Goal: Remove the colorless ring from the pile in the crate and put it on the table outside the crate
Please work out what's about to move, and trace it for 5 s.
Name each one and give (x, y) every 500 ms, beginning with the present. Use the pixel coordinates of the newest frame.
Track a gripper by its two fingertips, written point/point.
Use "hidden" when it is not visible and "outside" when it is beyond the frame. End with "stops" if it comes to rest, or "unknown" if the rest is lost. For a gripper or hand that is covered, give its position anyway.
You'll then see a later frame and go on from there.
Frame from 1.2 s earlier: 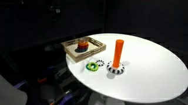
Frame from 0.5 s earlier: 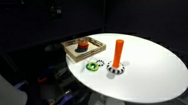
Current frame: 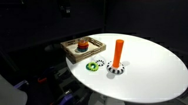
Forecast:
gripper: (69, 18)/(65, 19) (77, 21)/(72, 20) (80, 23)/(74, 21) (81, 30)/(75, 27) (81, 36)/(75, 33) (84, 41)/(77, 38) (86, 41)/(80, 38) (86, 41)/(80, 38) stops

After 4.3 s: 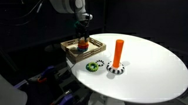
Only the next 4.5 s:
clear plastic ring: (83, 40) (84, 39) (85, 39) (88, 44) (92, 53) (93, 59) (92, 62) (89, 65) (87, 67) (87, 68)
gripper: (86, 42)/(80, 39) (86, 42)/(81, 39) (88, 40)/(83, 38) (92, 46)/(87, 42) (94, 57)/(90, 52) (95, 63)/(92, 56) (93, 66)/(91, 59) (92, 67)/(90, 59) (88, 62)/(86, 55) (84, 52)/(81, 46)

